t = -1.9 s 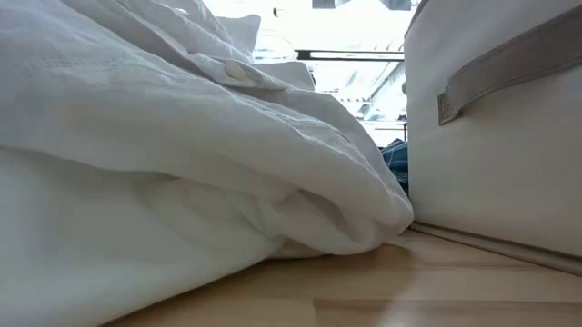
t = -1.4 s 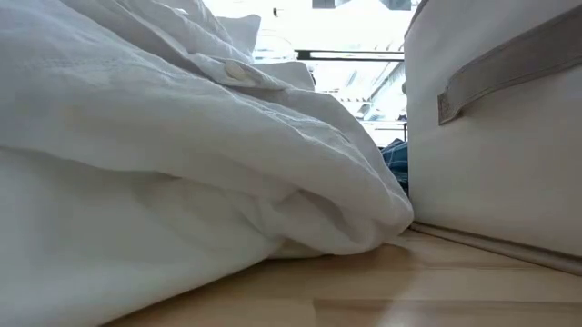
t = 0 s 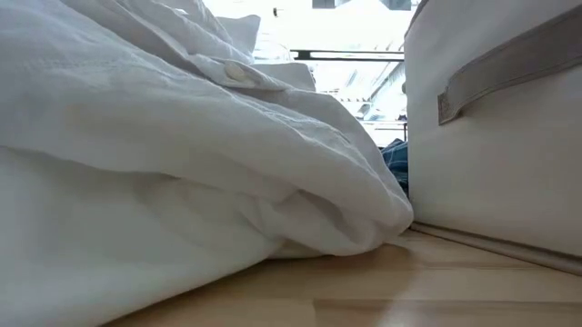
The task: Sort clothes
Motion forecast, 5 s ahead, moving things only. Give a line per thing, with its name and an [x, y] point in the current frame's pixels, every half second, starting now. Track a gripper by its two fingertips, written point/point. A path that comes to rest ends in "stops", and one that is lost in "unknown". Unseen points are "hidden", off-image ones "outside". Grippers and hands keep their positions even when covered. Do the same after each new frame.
white button shirt: [205, 114] [205, 114] [198, 123] [199, 88] [200, 53] [207, 47] [224, 84] [230, 102] [229, 107] stops
left gripper: outside outside [175, 82]/[193, 84] outside outside outside [173, 2]/[220, 13] outside outside outside outside

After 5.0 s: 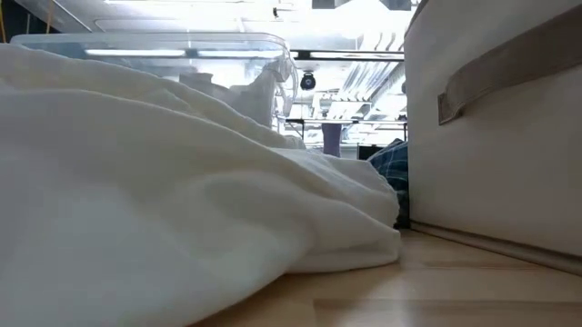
dark plaid shirt: [400, 180] [400, 180] [400, 189] [396, 165] [393, 141] [394, 132] [398, 133] [398, 133] [398, 133] [387, 111] [375, 90]
right gripper: outside [374, 129]/[389, 135] [382, 183]/[400, 185] outside outside outside outside outside [406, 49]/[418, 44] outside outside

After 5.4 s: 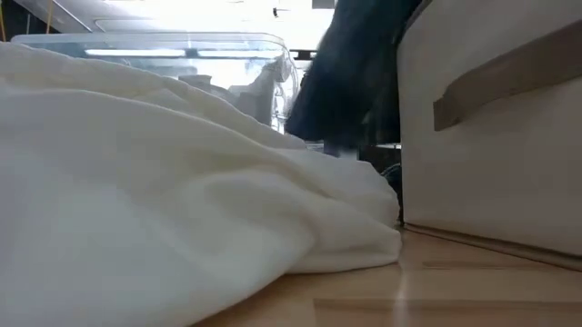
dark plaid shirt: [366, 73] [390, 69] [414, 65] [414, 65] [414, 65] [414, 64] [406, 55] [418, 20] hidden hidden hidden

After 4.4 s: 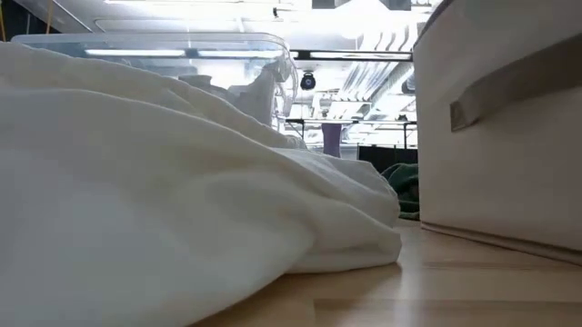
beige fabric bin: [504, 127] [504, 127] [504, 127] [504, 127] [504, 127] [504, 127] [504, 127] [504, 127] [500, 128] [492, 129] [484, 130]
left gripper: outside outside [164, 15]/[172, 15] [166, 20]/[176, 10] [169, 24]/[181, 4] [167, 28]/[191, 0] [168, 29]/[193, 0] [170, 27]/[189, 0] [170, 28]/[190, 0] [169, 29]/[194, 0] [167, 30]/[198, 0]

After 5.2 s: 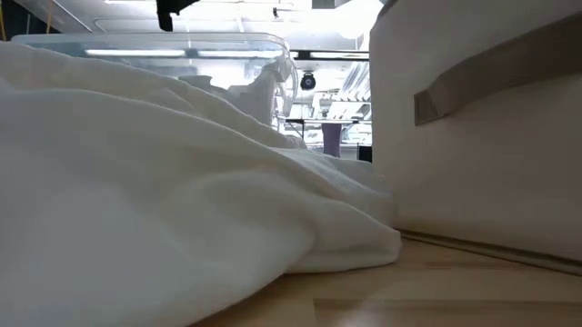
beige fabric bin: [481, 130] [496, 128] [504, 127] [497, 129] stops
left gripper: [166, 31]/[200, 0] [163, 32]/[208, 0] [162, 32]/[213, 1] [161, 32]/[207, 0] [156, 32]/[197, 0] [152, 32]/[187, 0] [154, 36]/[195, 1] [158, 41]/[208, 3] stops
right gripper: outside outside outside outside outside [390, 150]/[408, 148] [397, 159]/[418, 158] [407, 170]/[430, 170] [418, 177]/[436, 177] [395, 153]/[418, 153] [400, 154]/[418, 154]

